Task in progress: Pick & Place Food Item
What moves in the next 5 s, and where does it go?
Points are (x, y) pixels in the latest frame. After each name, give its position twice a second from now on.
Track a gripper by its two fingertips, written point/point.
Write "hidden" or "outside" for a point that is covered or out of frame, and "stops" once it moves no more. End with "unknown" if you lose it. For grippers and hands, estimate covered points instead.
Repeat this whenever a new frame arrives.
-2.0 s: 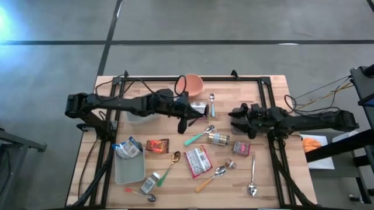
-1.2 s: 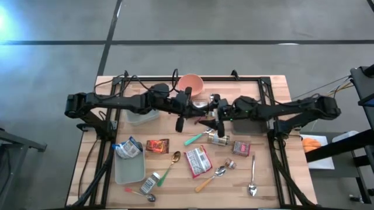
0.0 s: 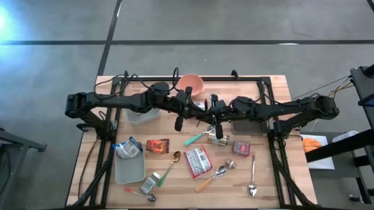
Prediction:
dark brown spoon: (203, 112) (208, 110) (213, 107) (228, 111) (241, 115) (244, 119) (247, 122) (248, 124) (247, 125) (244, 126) (244, 127)
robot's left gripper: (205, 114)/(204, 117) (202, 113)/(200, 119) (194, 107)/(193, 115) (190, 111)/(190, 118) (189, 111)/(189, 119) stops
robot's right gripper: (196, 117)/(196, 116) (199, 113)/(199, 113) (212, 109)/(212, 108) (233, 113)/(233, 113) (247, 117)/(247, 117) (256, 120)/(256, 120) (256, 124)/(256, 124) (257, 126)/(257, 126) (253, 126)/(253, 126) (248, 128)/(248, 128) (248, 128)/(248, 128)

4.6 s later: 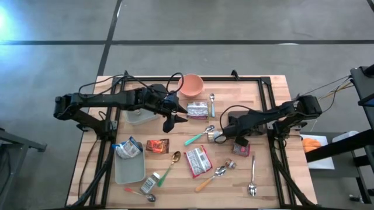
robot's right gripper: (248, 128)/(248, 128) (248, 128)/(248, 128) (246, 131)/(247, 128) (244, 132)/(247, 126) (246, 128)/(249, 122) (243, 134)/(247, 128) (252, 155)/(255, 148) (247, 171)/(254, 168) (251, 177)/(258, 175) (249, 178)/(256, 176) (250, 181)/(257, 180)

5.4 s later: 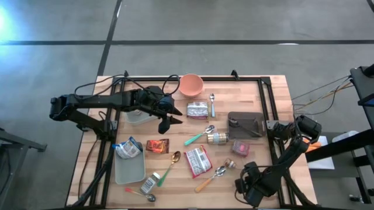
large silver spoon: (251, 177) (250, 174) (251, 173) (244, 168) (222, 152) (208, 140) (199, 136) (197, 138) (197, 135) stops
small pink snack box: (241, 148) (232, 149) (232, 149) (232, 149) (232, 149) hidden (232, 149) stops
robot's left gripper: (182, 115)/(182, 123) (182, 115)/(182, 123) (182, 116)/(181, 123) (185, 117)/(185, 124) (186, 121)/(185, 128) (181, 127)/(180, 134) (176, 138)/(172, 143) (179, 134)/(179, 138) (180, 141)/(179, 144) (180, 142)/(180, 142) (182, 140)/(182, 140)
robot's right gripper: (251, 180)/(251, 180) (252, 178)/(253, 178) (255, 177)/(255, 177) (243, 168)/(243, 168) (223, 148)/(223, 148) (209, 139)/(209, 139) (203, 136)/(203, 136) (201, 136)/(201, 136) (200, 134)/(200, 133) (200, 134)/(199, 133) (195, 134)/(195, 130)

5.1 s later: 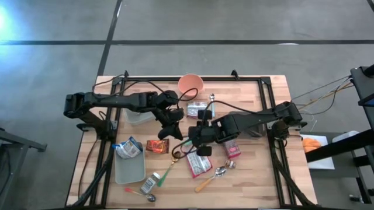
large silver spoon: (198, 134) (196, 125) (196, 117) (194, 96) (190, 101) (181, 101) (176, 100) (179, 101) stops
robot's left gripper: (182, 140)/(182, 140) (183, 132)/(183, 132) (184, 121)/(184, 121) (182, 108)/(182, 108) (183, 113)/(183, 113) (171, 113)/(171, 113) (171, 113)/(171, 113) (176, 114)/(176, 114) (175, 114)/(175, 114) (176, 112)/(174, 116) (177, 111)/(173, 119)
robot's right gripper: (194, 134)/(195, 128) (186, 125)/(189, 115) (195, 114)/(201, 106) (206, 117)/(213, 109) (196, 119)/(202, 111) (180, 116)/(185, 106) (175, 110)/(178, 98) (174, 104)/(178, 93) (176, 100)/(176, 100) stops

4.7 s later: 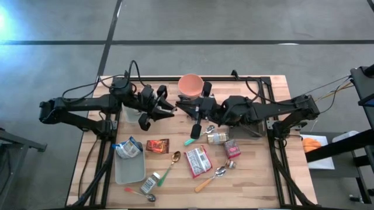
large silver spoon: (179, 104) (179, 104) (202, 111) (224, 118) (236, 122) (246, 125) (249, 127) (248, 126) (246, 126) (244, 127) (243, 129)
robot's left gripper: (177, 112)/(174, 117) (177, 109)/(172, 118) (174, 109)/(171, 118) (172, 112)/(170, 121) (170, 116)/(167, 124) stops
robot's right gripper: (176, 101)/(176, 101) (177, 102)/(177, 102) (195, 110)/(195, 110) (230, 115)/(230, 115) (239, 121)/(239, 121) (246, 122)/(246, 122) (246, 123)/(246, 123) (245, 125)/(245, 125) (244, 127)/(244, 127) stops

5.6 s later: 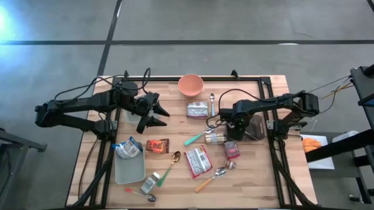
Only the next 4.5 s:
robot's left gripper: (170, 116)/(166, 125) (169, 116)/(166, 125) (167, 117)/(165, 126) (167, 120)/(165, 129) (169, 118)/(167, 127) (168, 119)/(167, 127) (167, 121)/(166, 129) (163, 126)/(163, 134) (154, 134)/(154, 141) (167, 122)/(167, 130)
robot's right gripper: (241, 130)/(243, 126) (239, 126)/(242, 121) (236, 126)/(241, 122) (235, 149)/(241, 146) (227, 155)/(233, 151) (221, 149)/(227, 144) (221, 146)/(226, 141) (218, 147)/(223, 143) stops

